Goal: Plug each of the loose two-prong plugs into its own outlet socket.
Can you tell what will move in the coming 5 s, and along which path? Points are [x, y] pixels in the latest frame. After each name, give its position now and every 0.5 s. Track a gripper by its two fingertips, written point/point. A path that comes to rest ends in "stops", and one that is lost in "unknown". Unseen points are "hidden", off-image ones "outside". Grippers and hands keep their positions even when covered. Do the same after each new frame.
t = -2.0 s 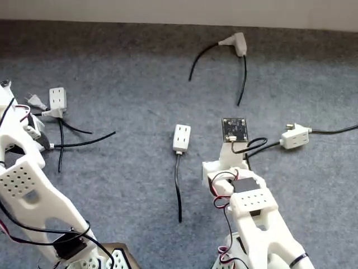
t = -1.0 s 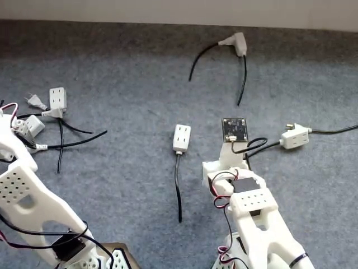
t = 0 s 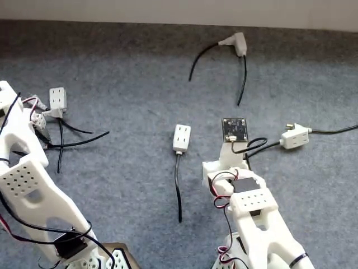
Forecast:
left gripper: [35, 146]/[48, 146] [35, 147]/[47, 148] [36, 146]/[48, 147] [32, 155]/[42, 159] [46, 159]/[60, 165] [60, 162]/[77, 171] [64, 153]/[84, 163] [76, 144]/[104, 154] [75, 147]/[102, 156] [75, 151]/[101, 160] [76, 153]/[101, 163]

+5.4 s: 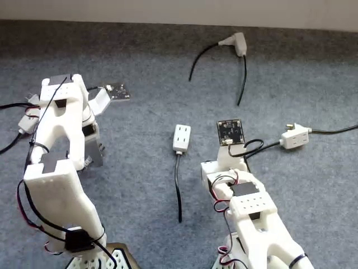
white two-prong plug with black cord: [93, 155] [93, 155] [92, 155] [91, 154] [91, 154] [89, 151] hidden [154, 123] [170, 138] [175, 134] [165, 127]
left gripper: [77, 155]/[101, 166] [78, 156]/[102, 168] [82, 152]/[96, 160] [83, 153]/[95, 162] [86, 152]/[96, 161] [87, 142]/[96, 148] [104, 113]/[113, 117] [148, 120]/[157, 126] [166, 134]/[176, 140] [172, 127]/[184, 134] [164, 119]/[175, 125]
right gripper: [214, 175]/[220, 175] [214, 175]/[220, 175] [214, 175]/[220, 175] [214, 175]/[220, 175] [214, 175]/[220, 175] [214, 175]/[220, 175] [214, 175]/[220, 175] [214, 175]/[220, 175] [214, 175]/[220, 175] [215, 165]/[221, 165] [214, 120]/[219, 120]

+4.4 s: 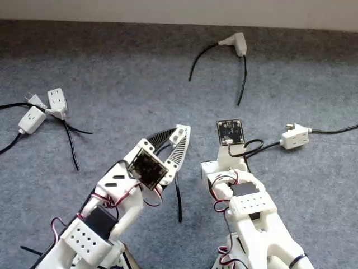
white two-prong plug with black cord: [177, 136] [165, 127] [167, 128] [182, 138] [187, 142] [186, 141] stops
left gripper: [175, 129]/[186, 136] [163, 119]/[175, 124] [164, 120]/[177, 126] [179, 131]/[192, 136] [184, 136]/[197, 141] [182, 136]/[194, 141] [180, 136]/[191, 141] stops
right gripper: [214, 175]/[220, 175] [218, 123]/[223, 123] [199, 109]/[202, 108] [167, 137]/[170, 135] [169, 141]/[173, 139] [195, 129]/[199, 128] [221, 117]/[225, 117] [193, 114]/[197, 112] [192, 105]/[196, 103] [203, 109]/[207, 107] [193, 96]/[197, 94]

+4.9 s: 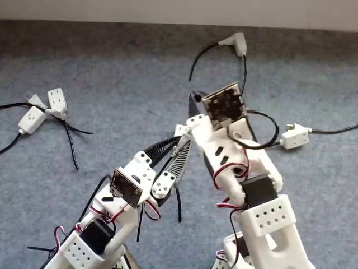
white two-prong plug with black cord: [183, 140] [183, 140] [183, 140] [173, 135] [172, 135] [183, 123] [186, 115] [181, 118] [178, 122] [180, 126] [181, 127]
left gripper: [180, 136]/[191, 141] [180, 136]/[191, 141] [181, 137]/[191, 141] [169, 133]/[179, 137] [168, 131]/[179, 136] [178, 120]/[188, 125] [180, 113]/[190, 118] [176, 115]/[186, 118] [174, 118]/[184, 120] [177, 121]/[185, 127] [179, 122]/[184, 130]
right gripper: [191, 92]/[195, 91] [198, 110]/[202, 108] [205, 127]/[210, 126] [227, 142]/[232, 142] [235, 157]/[240, 157] [237, 163]/[242, 163] stops

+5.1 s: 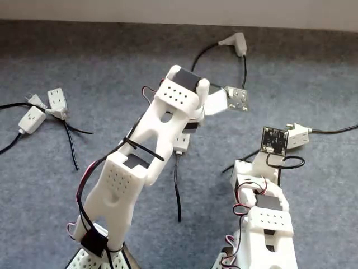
white two-prong plug with black cord: [181, 128] [165, 97] [136, 103] [123, 105] [123, 106] [123, 107] [123, 107] [124, 108] [124, 108] [124, 108] hidden
white outlet socket with black cord: [181, 138] [181, 138] [181, 138] [181, 138] hidden hidden hidden [176, 128] [172, 118] [175, 120] [175, 120]
left gripper: [180, 123]/[183, 131] [161, 94]/[169, 99] [131, 101]/[142, 104] [119, 104]/[129, 107] [119, 105]/[129, 108] [119, 106]/[129, 109] [119, 107]/[129, 109] [119, 108]/[129, 110] [120, 108]/[130, 110] [120, 108]/[130, 110] [136, 105]/[147, 107]
right gripper: [238, 163]/[243, 163] [230, 159]/[235, 160] [195, 145]/[199, 145] [169, 139]/[189, 140] [171, 139]/[191, 139] [173, 140]/[190, 140] [173, 135]/[188, 139] [170, 123]/[183, 132] [167, 112]/[179, 123] [167, 112]/[183, 123] [213, 100]/[233, 111]

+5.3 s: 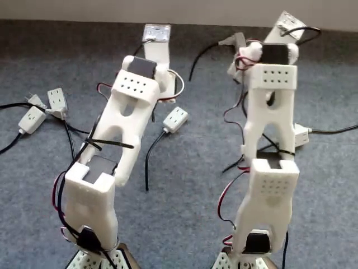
white outlet socket with black cord: [175, 120] [175, 120] [175, 120] [175, 120] [175, 120] [176, 120] [176, 121] [177, 121] [172, 127] [163, 138] [158, 145]
left gripper: [147, 104]/[157, 105] [152, 100]/[162, 99] [157, 106]/[166, 103] [162, 112]/[170, 107] [166, 116]/[174, 110] [168, 117]/[176, 112] [169, 117]/[177, 112] [171, 119]/[179, 114] [167, 125]/[175, 120] [160, 134]/[168, 129] [156, 140]/[163, 134]
right gripper: [241, 94]/[262, 104] [277, 147]/[290, 150] [274, 157]/[286, 158] [271, 166]/[283, 166] [270, 172]/[281, 171] stops

